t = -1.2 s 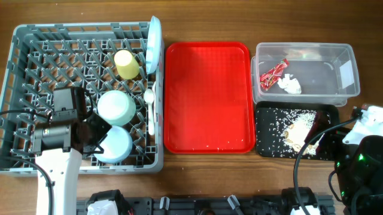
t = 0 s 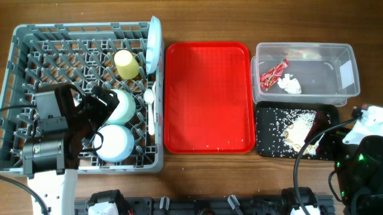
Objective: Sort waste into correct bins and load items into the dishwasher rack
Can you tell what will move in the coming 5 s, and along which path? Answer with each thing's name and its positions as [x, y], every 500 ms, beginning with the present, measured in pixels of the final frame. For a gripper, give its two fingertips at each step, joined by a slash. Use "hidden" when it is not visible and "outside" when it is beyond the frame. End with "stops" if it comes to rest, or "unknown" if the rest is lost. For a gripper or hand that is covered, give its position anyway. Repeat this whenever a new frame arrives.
robot's left gripper: [96, 120]/[114, 94] [97, 120]/[115, 94] [97, 120]/[115, 94] [97, 120]/[115, 94] [97, 120]/[115, 94] [97, 120]/[115, 94] [97, 120]/[115, 94] [96, 148]/[115, 130] [92, 113]/[111, 107] [101, 118]/[119, 109] [92, 114]/[125, 114]
robot's right gripper: [318, 112]/[362, 123] [319, 112]/[363, 123] [307, 98]/[351, 100] [275, 107]/[309, 105] [271, 110]/[304, 108] stops

